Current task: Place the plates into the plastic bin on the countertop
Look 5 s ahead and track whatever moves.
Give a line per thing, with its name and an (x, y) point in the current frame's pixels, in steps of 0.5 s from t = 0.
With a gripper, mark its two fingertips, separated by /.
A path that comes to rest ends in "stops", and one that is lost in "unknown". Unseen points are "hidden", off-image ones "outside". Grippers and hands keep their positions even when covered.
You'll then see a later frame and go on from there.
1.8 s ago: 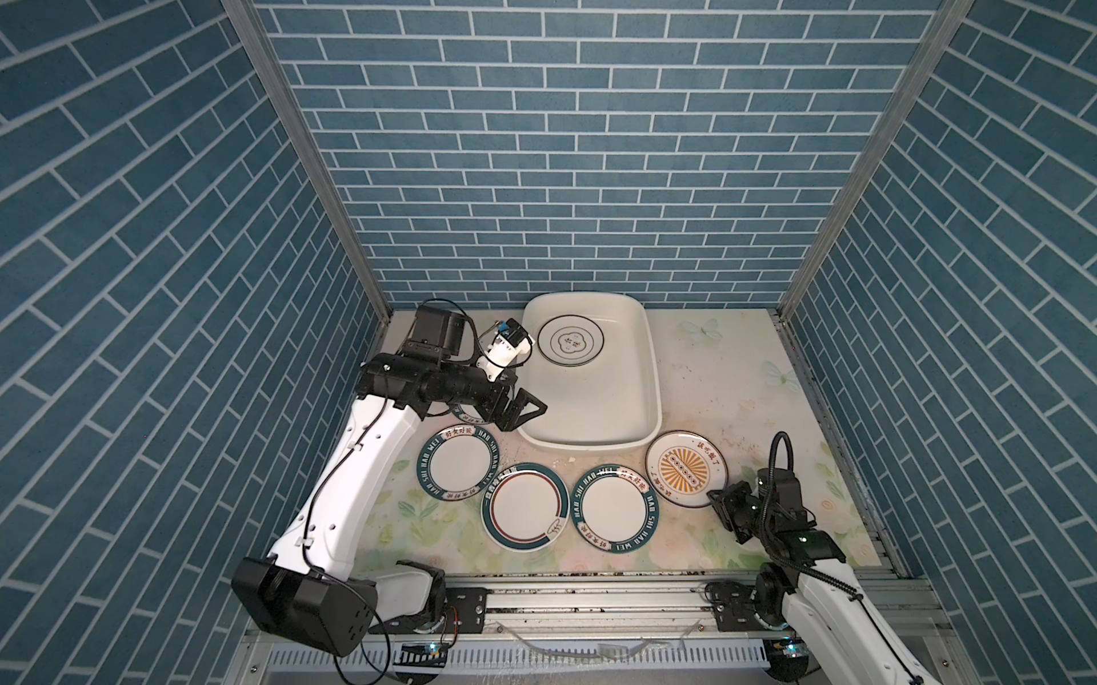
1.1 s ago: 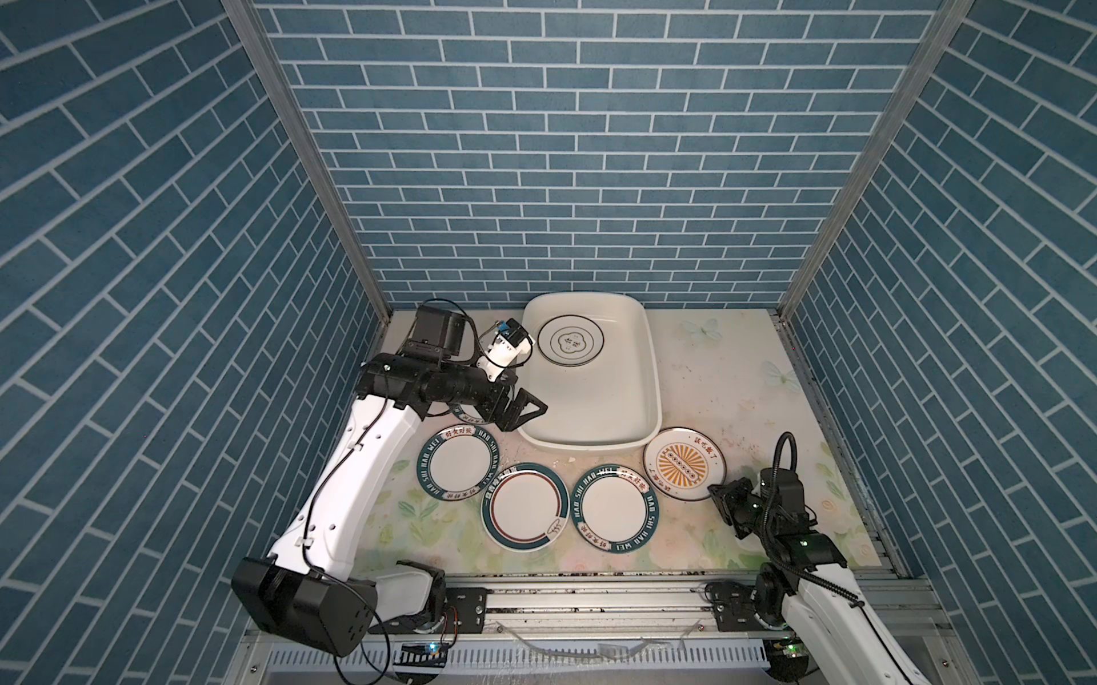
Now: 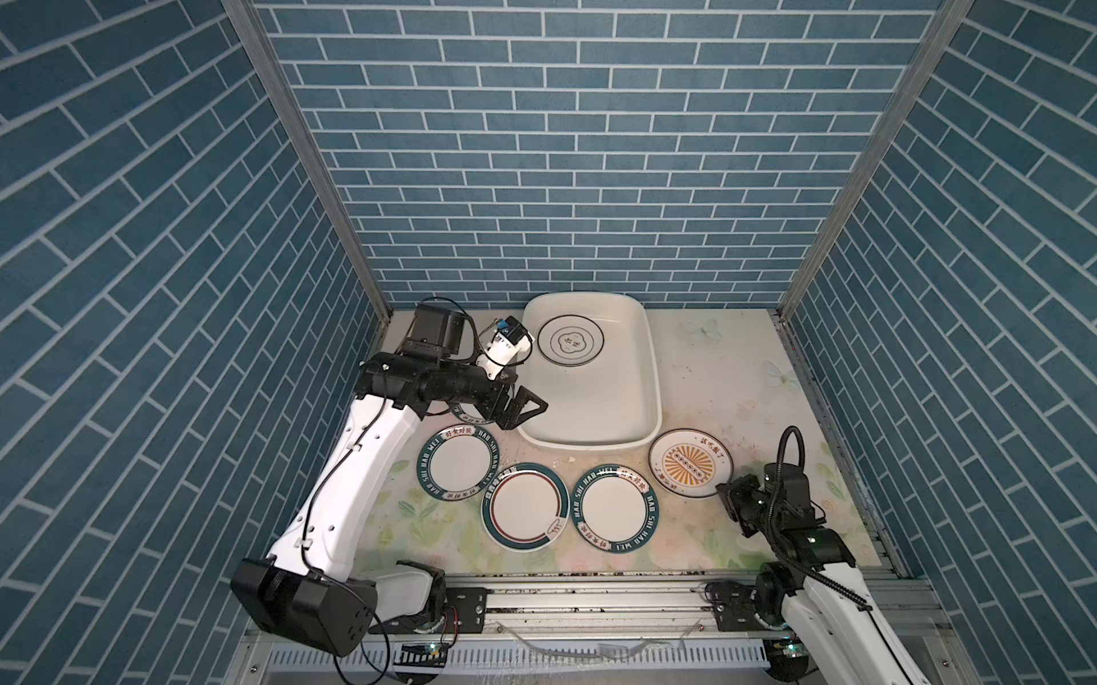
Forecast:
orange sunburst plate: (691, 462) (705, 452) (716, 439) (726, 418) (716, 395) (693, 358) (640, 338) (600, 329) (584, 329) (578, 334) (575, 337)
robot's right gripper: (719, 488)/(719, 490) (736, 476)/(736, 477) (751, 466)/(751, 467) (763, 437)/(764, 438) (753, 412)/(754, 413) (735, 368)/(736, 369) (673, 341)/(674, 342) (626, 329)/(626, 330) (610, 334)/(611, 335) (602, 344)/(603, 345) (599, 344)/(600, 344)

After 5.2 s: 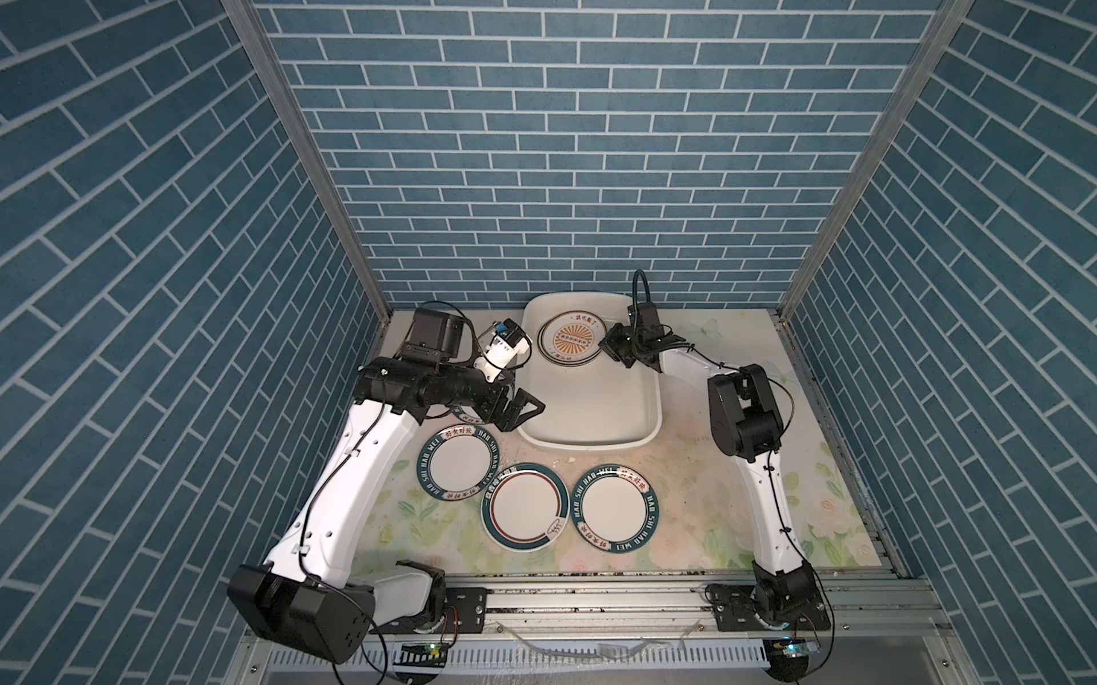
robot's left gripper: (513, 379)/(543, 408) (513, 380)/(543, 408) (514, 380)/(543, 408) (514, 380)/(543, 408) (513, 380)/(543, 408) (512, 379)/(542, 408) (506, 375)/(537, 405) (506, 379)/(536, 407) (512, 386)/(540, 414) (523, 394)/(547, 425) (532, 396)/(552, 425)
robot's right gripper: (598, 344)/(599, 345) (596, 345)/(599, 348) (595, 343)/(599, 347) (595, 343)/(599, 347) (595, 343)/(600, 348) (596, 346)/(601, 351) (624, 311)/(630, 315) (670, 408)/(678, 412) (670, 480)/(681, 486) (668, 509)/(679, 516) (664, 514)/(674, 522)

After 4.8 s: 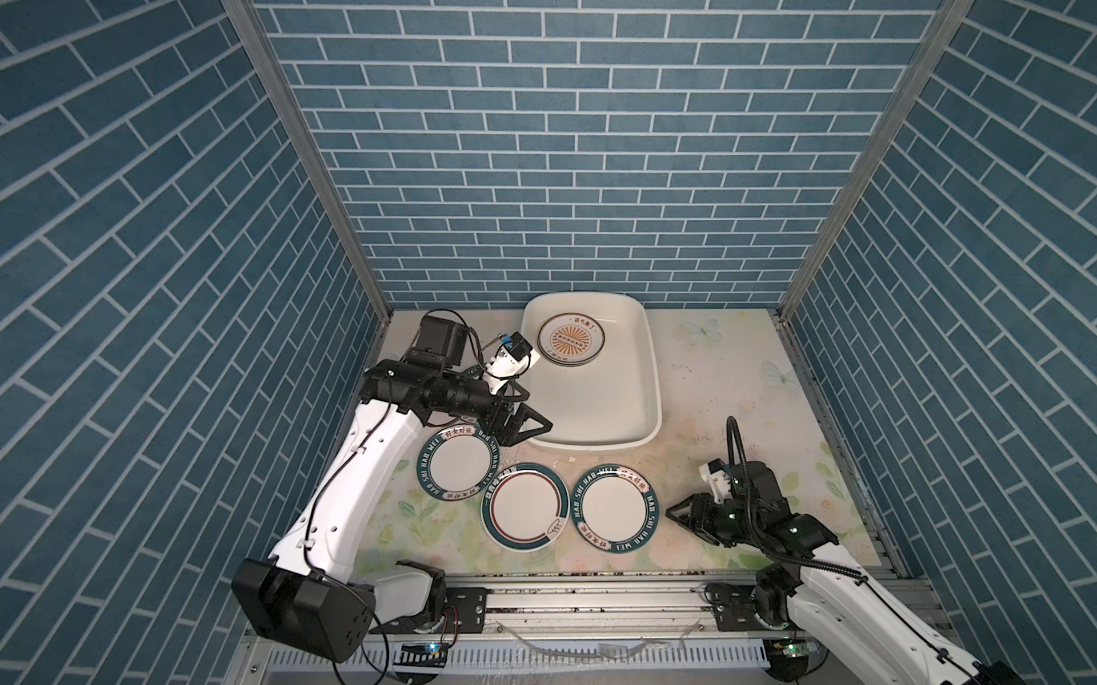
robot's left gripper: (529, 396)/(550, 426) (532, 397)/(551, 427) (533, 397)/(552, 427) (533, 397)/(552, 427) (533, 397)/(552, 427) (533, 397)/(552, 427) (533, 397)/(552, 427) (533, 397)/(552, 426) (533, 397)/(552, 426) (527, 393)/(550, 421) (508, 381)/(538, 404)
robot's right gripper: (667, 514)/(677, 521) (662, 518)/(671, 525) (656, 516)/(665, 523) (649, 510)/(656, 515) (646, 506)/(652, 510) (648, 508)/(651, 509) (649, 506)/(650, 507) (653, 507)/(654, 507) (657, 510)/(658, 510) (663, 511)/(664, 511) (666, 504)/(667, 504)

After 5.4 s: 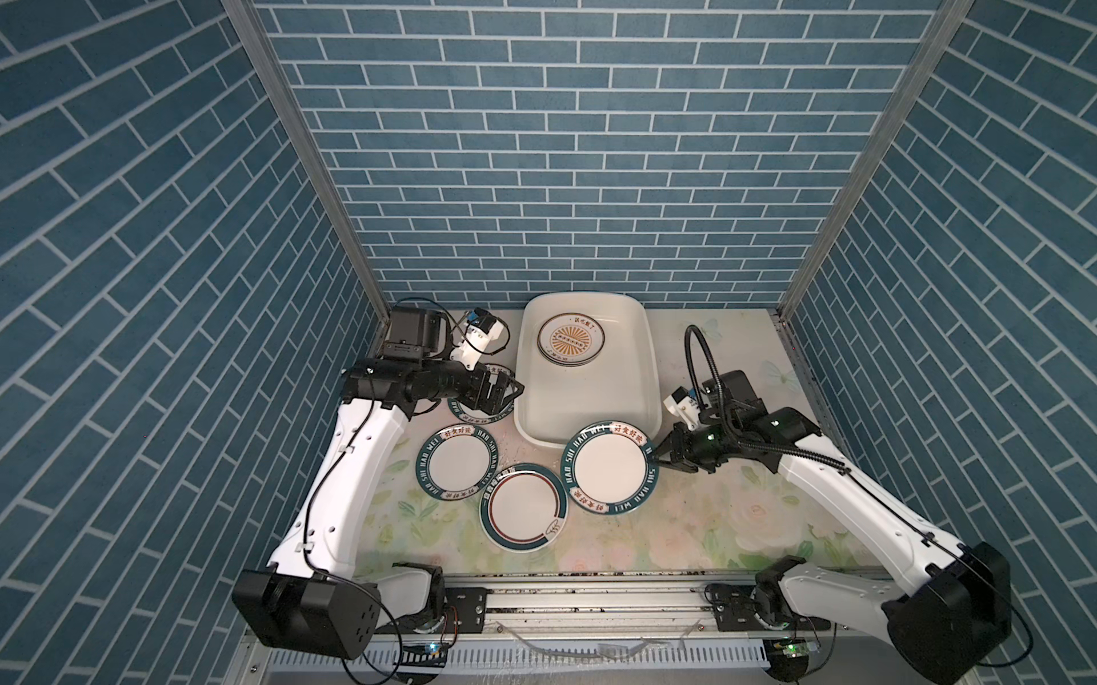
plate with green lettered rim: (610, 468) (588, 410) (581, 399) (575, 402) stops
robot's left gripper: (486, 370)/(522, 389) (492, 368)/(526, 389) (496, 369)/(528, 391) (499, 370)/(530, 391) (499, 371)/(530, 392) (499, 372)/(530, 394) (499, 372)/(530, 395) (497, 380)/(527, 404) (499, 393)/(518, 414) (495, 395)/(520, 427) (497, 400)/(524, 432)
robot's right gripper: (649, 459)/(650, 460) (623, 396)/(623, 397) (613, 394)/(614, 395) (604, 396)/(605, 396) (598, 398)/(599, 399) (598, 403)/(600, 404) (598, 402)/(604, 404) (605, 380)/(616, 383) (623, 386)/(634, 388) (612, 477)/(621, 476) (587, 510)/(600, 507)

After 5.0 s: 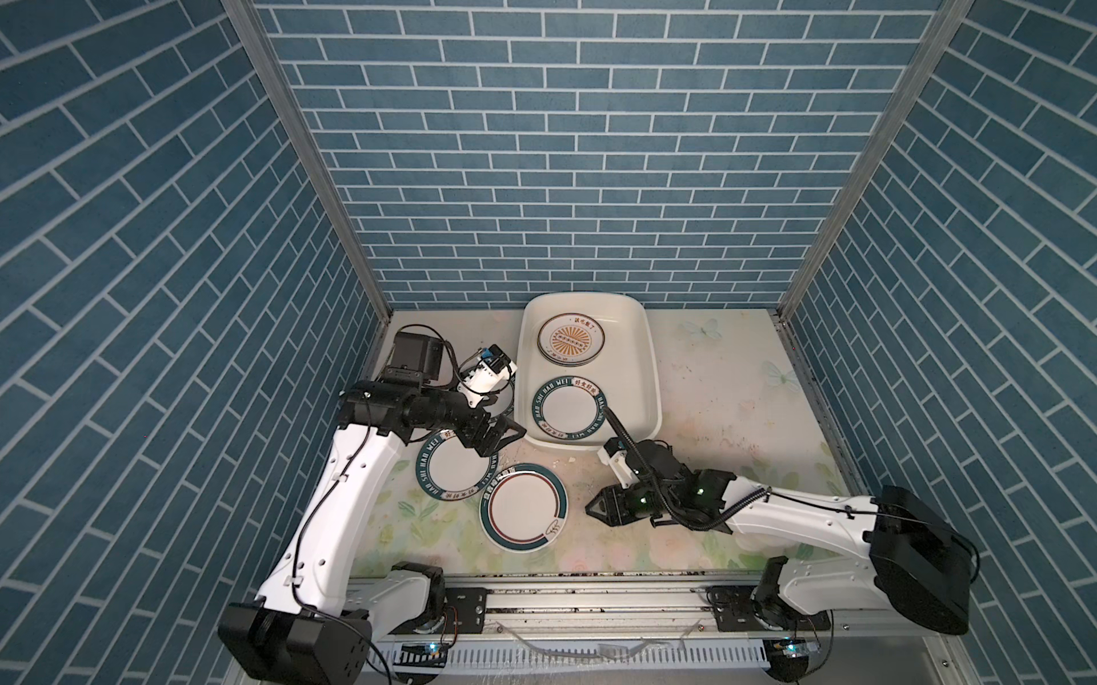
robot's right gripper: (587, 510)/(600, 507) (574, 516)/(587, 512) (561, 509)/(574, 506) (559, 511)/(571, 508) (557, 510)/(566, 508) (559, 504)/(562, 504) (558, 500)/(560, 500) (562, 500)/(562, 500) stops

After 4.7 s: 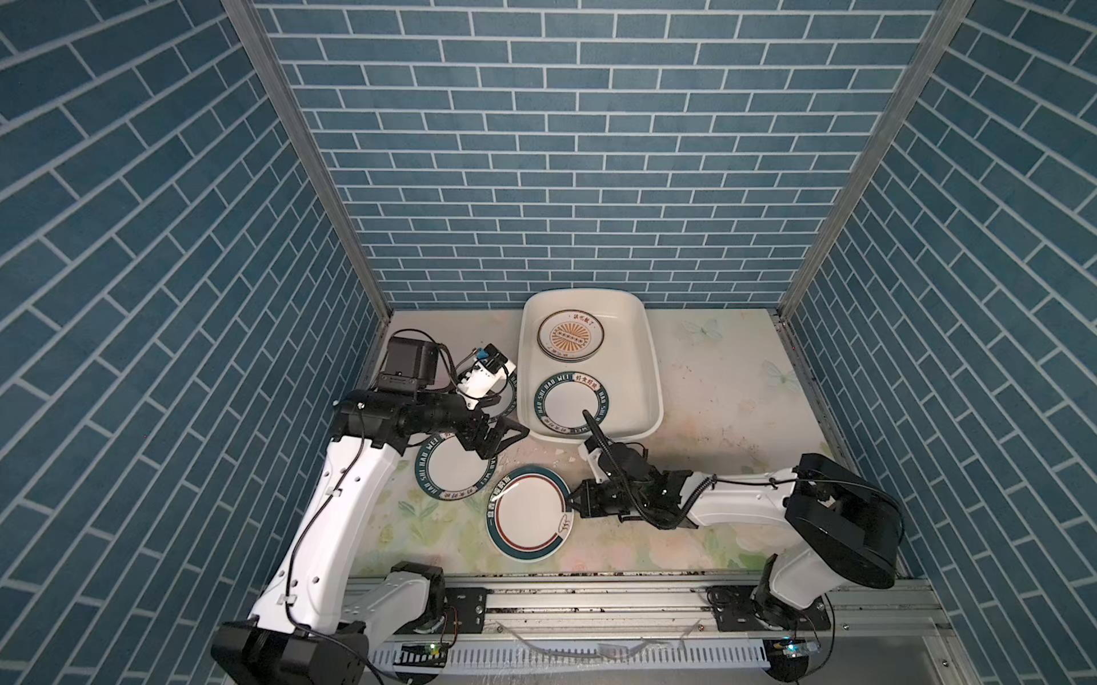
plate with green and red rim: (530, 512) (528, 508) (522, 501) (517, 483) (529, 436) (548, 400) (567, 380) (590, 360) (595, 361) (592, 367) (590, 370)
robot's left gripper: (501, 400)/(527, 432) (501, 399)/(527, 430) (496, 392)/(524, 422) (478, 377)/(510, 407) (480, 379)/(510, 410) (485, 374)/(514, 403) (489, 363)/(516, 389) stops
robot's right gripper: (567, 500)/(568, 500) (567, 497)/(568, 497) (564, 489)/(565, 489) (555, 472)/(556, 472) (568, 420)/(569, 420) (590, 394)/(590, 394) (609, 374)/(610, 374) (631, 359)/(632, 359) (632, 361)/(633, 361) (627, 365)/(628, 365) (616, 369)/(617, 369)

